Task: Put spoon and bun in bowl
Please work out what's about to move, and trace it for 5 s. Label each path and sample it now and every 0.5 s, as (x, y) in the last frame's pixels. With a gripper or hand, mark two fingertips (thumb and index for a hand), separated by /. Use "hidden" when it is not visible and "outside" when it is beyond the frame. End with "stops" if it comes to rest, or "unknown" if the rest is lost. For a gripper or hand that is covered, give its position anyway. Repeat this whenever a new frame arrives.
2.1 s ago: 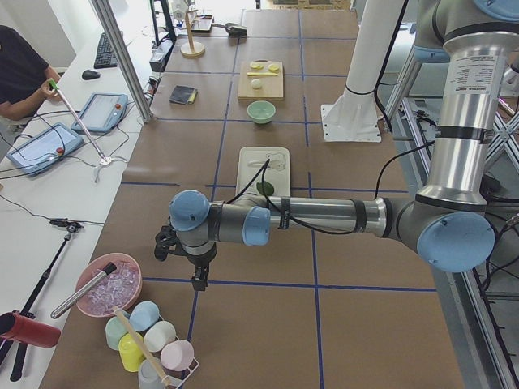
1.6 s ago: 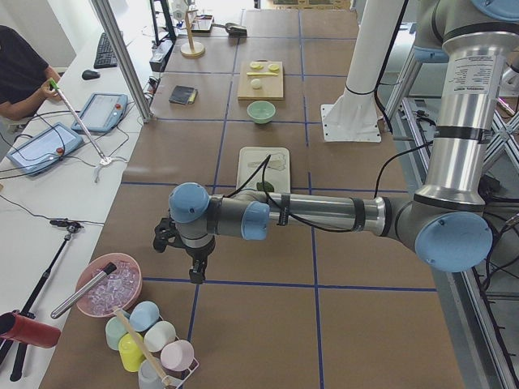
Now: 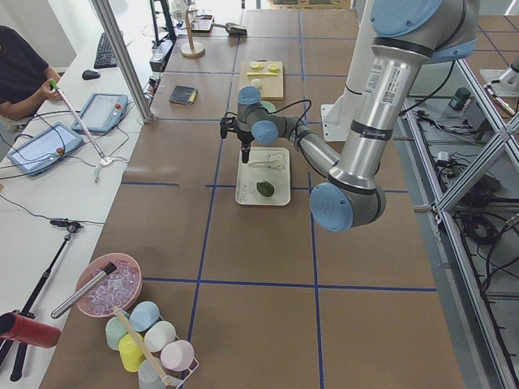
white spoon: (266, 163) (266, 163) (266, 163) (266, 163) (264, 158) (257, 144) (252, 127) (251, 109) stops
left gripper: (245, 163)/(246, 160) (251, 165)/(251, 162) (256, 168)/(257, 165) (257, 167)/(258, 165) (256, 162)/(257, 160) (249, 147)/(250, 145) (244, 130)/(245, 127) (243, 113)/(244, 110) stops
right gripper: outside outside (241, 25)/(242, 23) (242, 29)/(243, 26) (243, 35)/(245, 32) (245, 47)/(246, 44) (249, 61)/(250, 58) (256, 75)/(256, 72) (256, 79)/(257, 75) (256, 82)/(257, 79) (256, 85)/(257, 81)

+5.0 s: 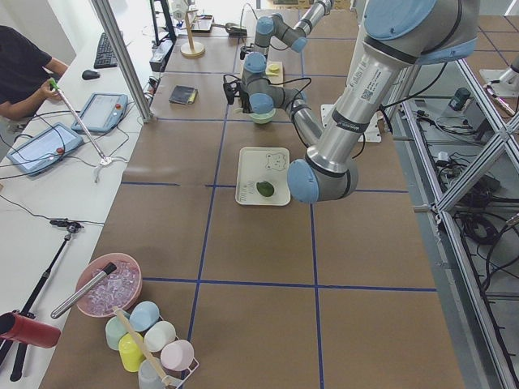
left gripper: (246, 113)/(247, 111) (247, 115)/(248, 112) (249, 116)/(249, 113) (247, 118)/(248, 115) (238, 124)/(239, 121) (224, 133)/(226, 130) (214, 139)/(215, 136) (205, 144)/(207, 141) (200, 154)/(201, 150) (194, 168)/(195, 163) (186, 195)/(188, 190)
right gripper: (256, 85)/(257, 82) (252, 80)/(253, 77) (248, 76)/(249, 73) (245, 75)/(246, 71) (247, 82)/(248, 79) (253, 94)/(253, 91) (256, 99)/(256, 96) (257, 100)/(258, 97) (257, 101)/(258, 98) (255, 100)/(256, 97) (247, 93)/(249, 90)

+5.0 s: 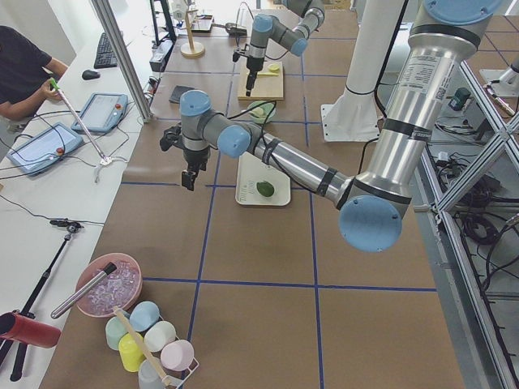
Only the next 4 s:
left gripper: (187, 190)/(189, 186) (179, 238)/(182, 232) (178, 276)/(182, 271) (190, 292)/(193, 286) (191, 293)/(194, 287) (194, 295)/(196, 289) (197, 299)/(200, 293) (204, 299)/(207, 292) (211, 298)/(213, 292)
right gripper: (247, 96)/(249, 93) (244, 58)/(245, 55) (242, 26)/(243, 23) (247, 12)/(248, 10) outside outside outside outside outside
human hand on the left: (50, 83)/(57, 90) (32, 72)/(36, 70) (19, 65)/(22, 57) outside outside outside outside outside outside

